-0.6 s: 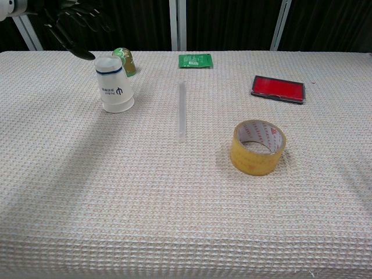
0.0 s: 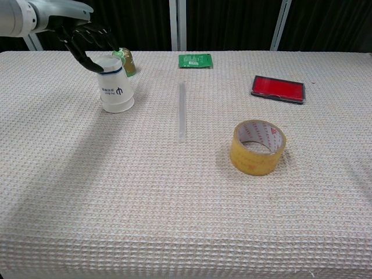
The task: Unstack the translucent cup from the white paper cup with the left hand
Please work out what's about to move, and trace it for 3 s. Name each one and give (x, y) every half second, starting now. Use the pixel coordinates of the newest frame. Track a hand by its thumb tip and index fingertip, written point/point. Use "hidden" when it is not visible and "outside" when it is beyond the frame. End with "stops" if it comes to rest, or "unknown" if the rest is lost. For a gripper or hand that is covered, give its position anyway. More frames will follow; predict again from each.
translucent cup with blue logo: (114, 81) (114, 81) (104, 59) (49, 48) (78, 81) (88, 85) (87, 84)
white paper cup: (116, 88) (116, 88) (116, 88) (116, 88) (116, 89) (120, 89) (126, 88)
left robot hand: (102, 70)/(118, 50) (106, 71)/(119, 56) (93, 50)/(105, 32) (35, 38)/(45, 17) (71, 73)/(83, 58) (76, 73)/(87, 53) (64, 65)/(76, 36)

